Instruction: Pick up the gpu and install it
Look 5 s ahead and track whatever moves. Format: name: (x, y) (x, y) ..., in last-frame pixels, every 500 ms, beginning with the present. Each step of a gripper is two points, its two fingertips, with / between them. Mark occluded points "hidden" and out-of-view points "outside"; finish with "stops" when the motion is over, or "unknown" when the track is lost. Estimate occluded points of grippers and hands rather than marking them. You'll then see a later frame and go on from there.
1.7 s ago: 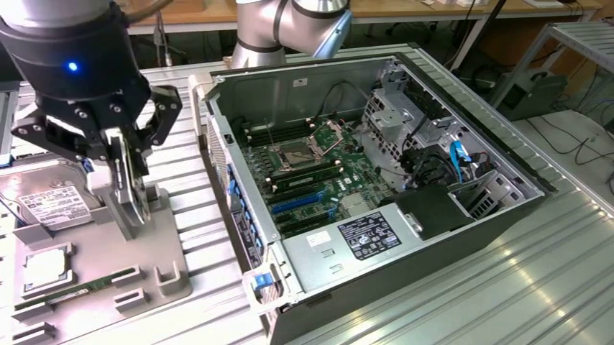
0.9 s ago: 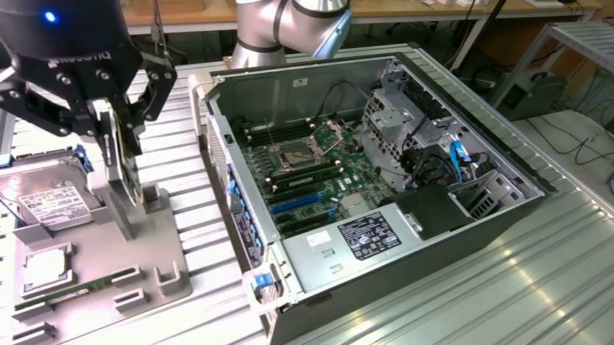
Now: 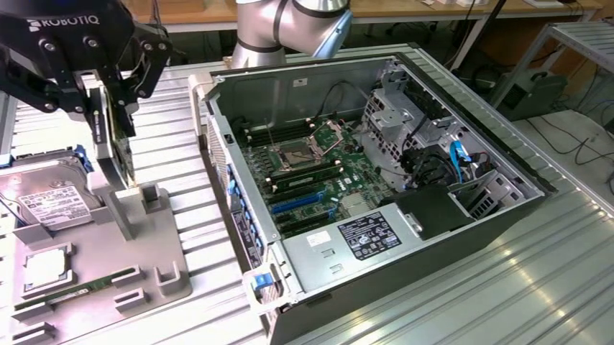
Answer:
graphics card with black fan: (116, 141) (140, 133) (163, 126) (190, 119) (219, 113) (248, 108) (275, 104) (299, 101) (321, 97) (339, 94) (352, 91)
gripper: (127, 132)/(106, 137) (143, 130)/(122, 134) (169, 125)/(150, 129) (197, 120)/(179, 124) (227, 115)/(209, 118) (250, 111)/(234, 114) (278, 106)/(263, 109) (296, 103)/(282, 106) (316, 100)/(302, 102) (338, 96)/(325, 98) (355, 93)/(343, 96)

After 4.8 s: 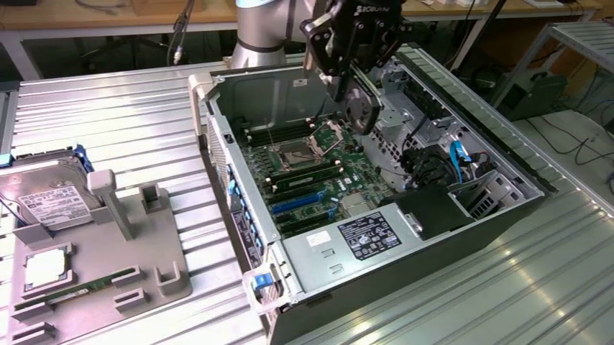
gripper: (349, 94)/(336, 97) (360, 92)/(348, 95) stops

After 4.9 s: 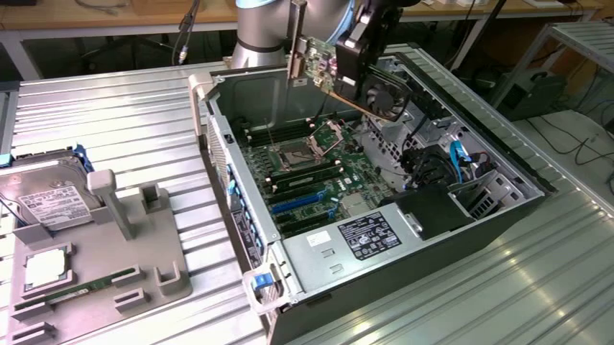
graphics card with black fan: (352, 82) (350, 81) (348, 80) (347, 80) (345, 79) (342, 79) stops

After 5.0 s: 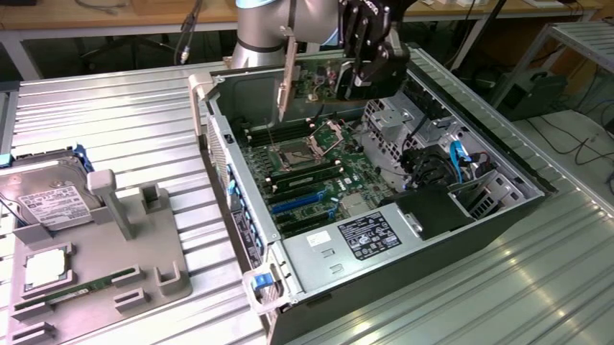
graphics card with black fan: (339, 80) (338, 82) (337, 85) (336, 88) (336, 89) (334, 92) (332, 96) (329, 102) (327, 105) (326, 108) (325, 111)
gripper: (347, 87)/(352, 96) (344, 90)/(351, 99) (342, 95)/(350, 103) (341, 97)/(348, 105) (341, 97)/(348, 105) (341, 98)/(348, 107) (336, 103)/(343, 112) (333, 107)/(339, 115) (332, 110)/(338, 118) (330, 113)/(336, 121) (331, 115)/(337, 123)

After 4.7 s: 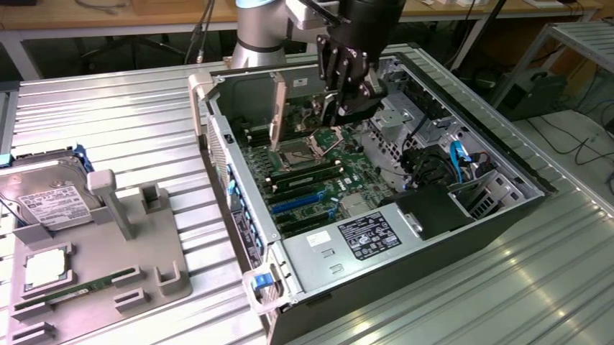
graphics card with black fan: (326, 109) (324, 112) (322, 116) (319, 120) (318, 123) (316, 129) (313, 135) (311, 139) (309, 146) (308, 151) (308, 154)
gripper: (330, 114)/(336, 122) (330, 116)/(336, 124) (327, 119)/(333, 127) (324, 123)/(330, 132) (323, 127)/(329, 135) (319, 131)/(324, 140) (316, 136)/(322, 145) (317, 140)/(322, 149) (313, 145)/(319, 154) (312, 150)/(318, 159) (311, 155)/(317, 164)

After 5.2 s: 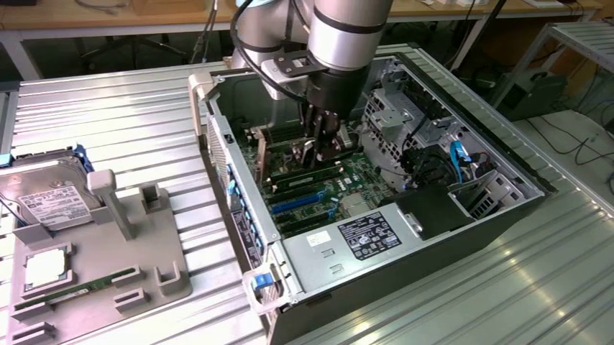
graphics card with black fan: (308, 155) (307, 160) (308, 162) (309, 164) (307, 166) (306, 169) (304, 171) (303, 173) (303, 176) (304, 179) (306, 181)
gripper: (311, 156)/(317, 164) (310, 160)/(315, 168) (310, 161)/(316, 170) (311, 163)/(316, 172) (310, 167)/(315, 176) (310, 169)/(315, 178) (309, 172)/(314, 180) (308, 174)/(313, 182) (307, 175)/(312, 183) (308, 178)/(313, 187) (309, 181)/(314, 190)

